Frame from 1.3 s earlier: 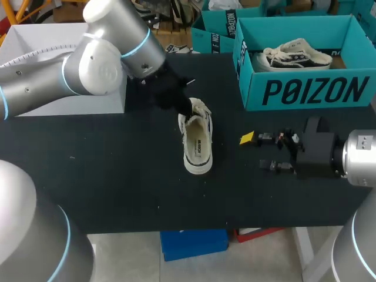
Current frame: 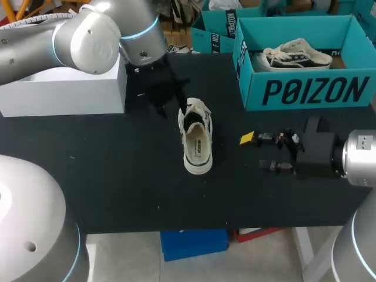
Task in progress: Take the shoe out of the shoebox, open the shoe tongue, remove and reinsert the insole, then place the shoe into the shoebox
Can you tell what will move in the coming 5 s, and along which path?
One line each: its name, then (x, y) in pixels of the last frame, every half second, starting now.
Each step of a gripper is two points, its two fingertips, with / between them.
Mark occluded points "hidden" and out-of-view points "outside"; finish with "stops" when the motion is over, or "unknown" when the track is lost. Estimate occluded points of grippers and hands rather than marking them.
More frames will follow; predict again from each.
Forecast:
black and white canvas sneaker: (196, 136) (196, 136) (196, 136) (196, 136) (196, 136) (197, 135) (195, 109) (157, 83) (109, 59) (90, 49) (88, 49)
robot's left gripper: (184, 114)/(171, 118) (187, 119)/(173, 122) (186, 126)/(173, 127) (188, 134)/(175, 134) (187, 136)/(179, 137) (186, 135)/(185, 135) (188, 110)/(187, 111) (152, 63)/(151, 64) (94, 49)/(93, 51) (83, 55)/(82, 56) (81, 50)/(80, 52)

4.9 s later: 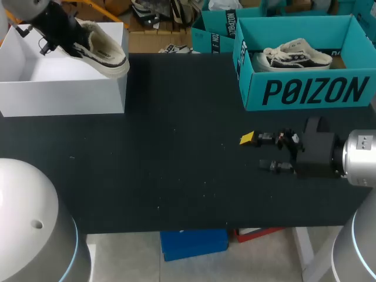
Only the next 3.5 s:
black and white canvas sneaker: (90, 49) (80, 49) (69, 48) (63, 52) (62, 62) (61, 71) (63, 77) (63, 81)
robot's left gripper: (83, 54)/(82, 55) (70, 41)/(70, 43) (67, 47)/(67, 48) (62, 58)/(61, 59) (60, 69)/(60, 71) (62, 80)/(62, 81) (64, 85)/(64, 86) (64, 72)/(63, 81)

